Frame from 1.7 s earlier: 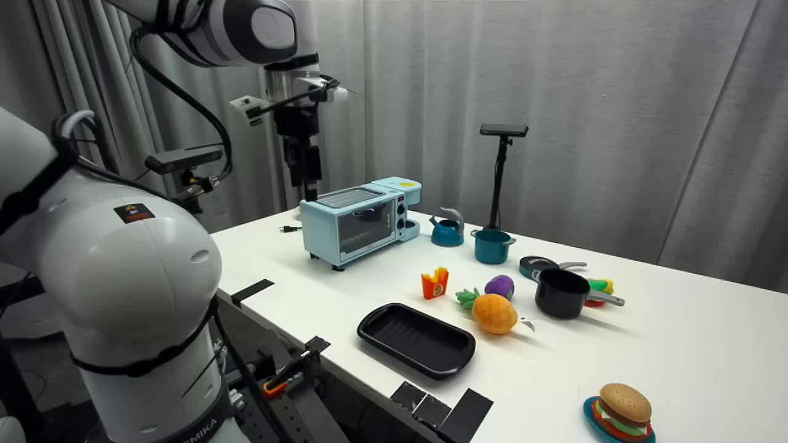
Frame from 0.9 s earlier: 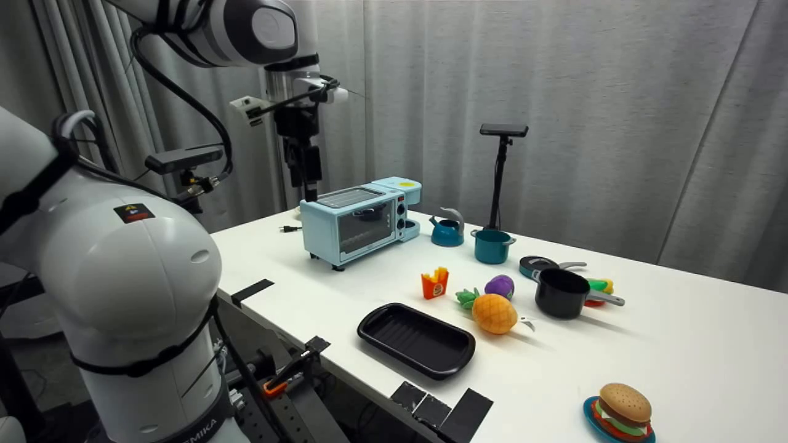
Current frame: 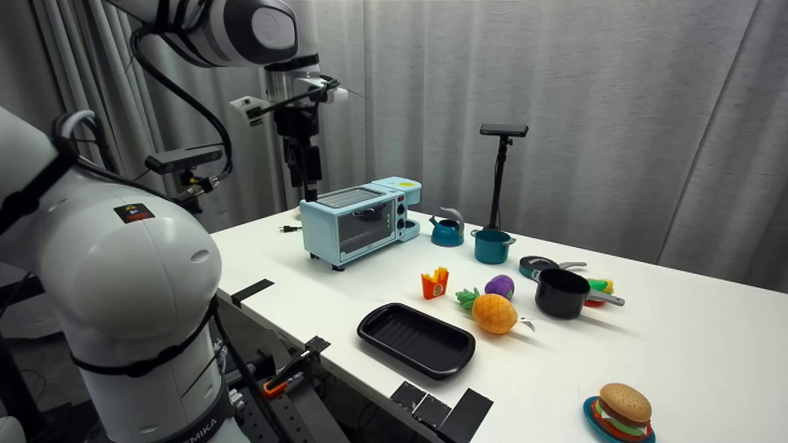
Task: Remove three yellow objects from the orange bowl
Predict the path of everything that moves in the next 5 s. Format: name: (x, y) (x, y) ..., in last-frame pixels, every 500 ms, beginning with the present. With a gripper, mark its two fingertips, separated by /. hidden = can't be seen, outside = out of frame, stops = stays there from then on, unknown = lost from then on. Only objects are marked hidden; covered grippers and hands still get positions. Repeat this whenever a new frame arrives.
gripper: (313, 200)/(299, 187) (313, 201)/(300, 188) (330, 209)/(317, 195) (360, 211)/(345, 198) (381, 224)/(365, 210) (405, 239)/(388, 226) (426, 249)/(406, 237) (427, 249)/(408, 237) (429, 253)/(410, 241) (434, 265)/(415, 252) (434, 273)/(415, 260)

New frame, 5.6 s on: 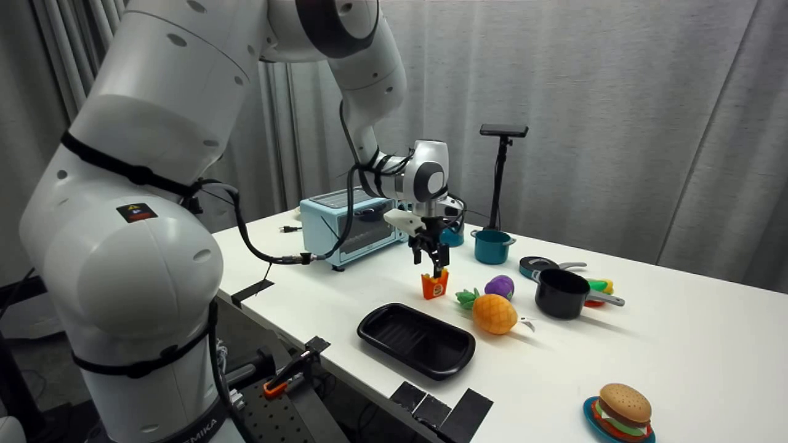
yellow toy fry: (437, 281) (437, 281) hidden hidden hidden hidden (432, 279) (432, 279) (432, 278) (434, 274) (439, 263)
yellow toy fry: (441, 279) (441, 279) hidden hidden hidden hidden (436, 278) (436, 278) (436, 278) (438, 274) (444, 263)
gripper: (437, 277)/(418, 264) (439, 280)/(420, 268) (432, 282)/(423, 276) (430, 281)/(424, 276) (435, 281)/(418, 269) (432, 280)/(422, 272) (439, 276)/(425, 266) (441, 276)/(431, 269) (439, 274)/(434, 270) (438, 270)/(433, 266) (443, 252)/(438, 248)

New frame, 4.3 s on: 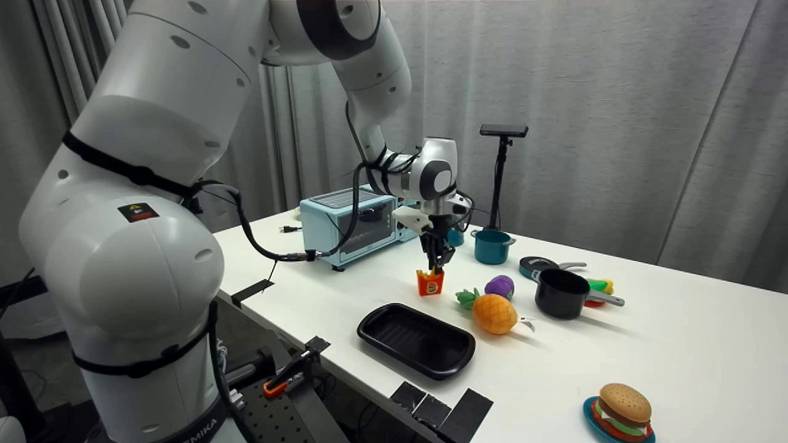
yellow toy fry: (432, 278) (437, 267) (442, 256) (454, 264) (466, 280) (466, 284) (469, 287) (476, 290) stops
yellow toy fry: (436, 278) (442, 267) (448, 256) (461, 264) (473, 282) (474, 286) (476, 289) (480, 293) stops
gripper: (438, 273)/(433, 269) (441, 258)/(436, 255) (447, 244)/(442, 241) (463, 261)/(457, 257) (472, 281)/(466, 277) (472, 285)/(466, 281) (477, 284)/(466, 276) (481, 282)/(463, 269) (476, 272)/(458, 259) (456, 269)/(440, 256) (442, 272)/(427, 257)

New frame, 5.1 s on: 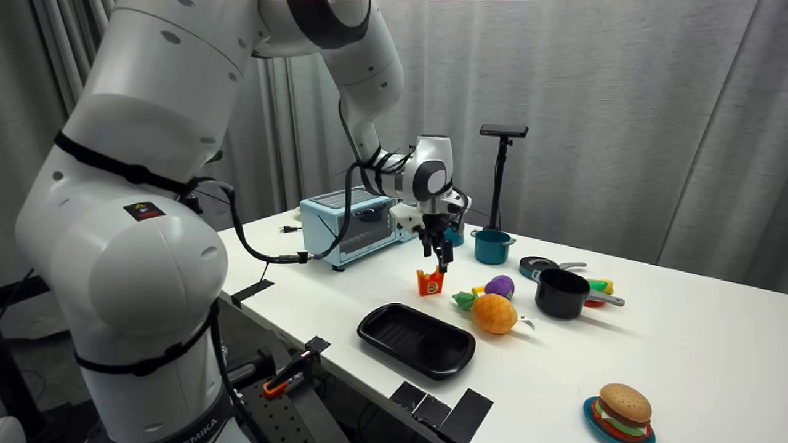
yellow toy fry: (425, 281) (425, 281) (425, 281) (427, 281) (428, 281) (429, 279) (437, 269) (446, 260) (461, 260) (473, 277) (463, 287)
gripper: (442, 271)/(428, 256) (443, 275)/(429, 260) (437, 281)/(424, 267) (434, 281)/(426, 273) (428, 277)/(426, 274) (429, 276)/(427, 273) (434, 267)/(432, 264) (442, 255)/(440, 252) (462, 257)/(460, 255) (477, 276)/(475, 274) (466, 285)/(464, 282)

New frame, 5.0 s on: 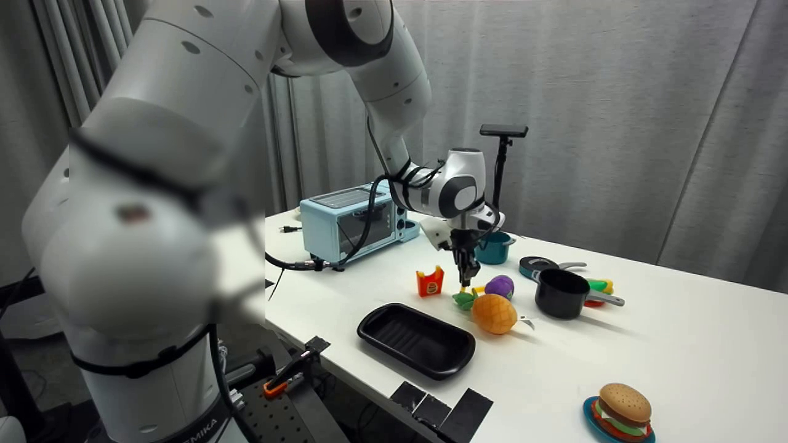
yellow toy fry: (463, 287) (453, 290) (443, 293) stops
gripper: (466, 285)/(464, 282) (457, 284)/(453, 278) (459, 286)/(448, 270) (459, 276)/(447, 260) (461, 268)/(449, 252) (451, 267)/(439, 251) (447, 268)/(435, 252) (443, 270)/(431, 254) (435, 270)/(427, 258) (432, 266)/(430, 263) (436, 263)/(435, 261)

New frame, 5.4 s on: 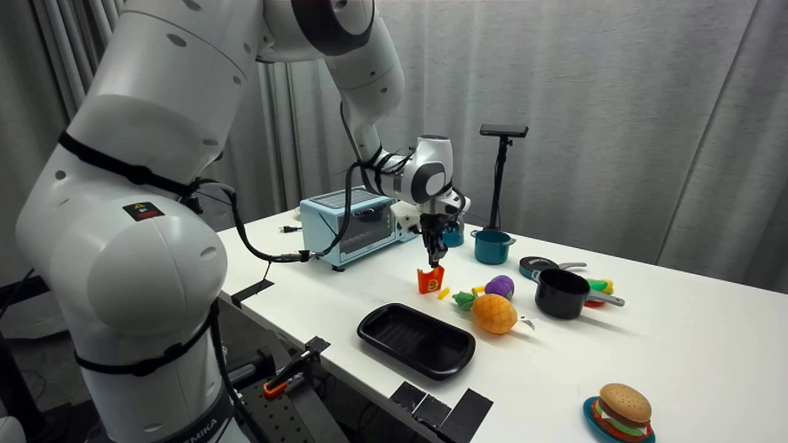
yellow toy fry: (437, 273) (438, 267) (441, 261) (452, 258) (464, 259) (476, 282) (451, 289) (454, 290) (467, 291) (477, 289) (477, 289)
gripper: (435, 266)/(433, 264) (437, 263)/(435, 261) (437, 252)/(436, 250) (442, 244)/(440, 241) (463, 252)/(462, 250) (476, 275)/(474, 272) (451, 283)/(449, 280) (451, 282)/(449, 279) (464, 285)/(456, 272) (468, 280)/(457, 263) (464, 274)/(453, 257)

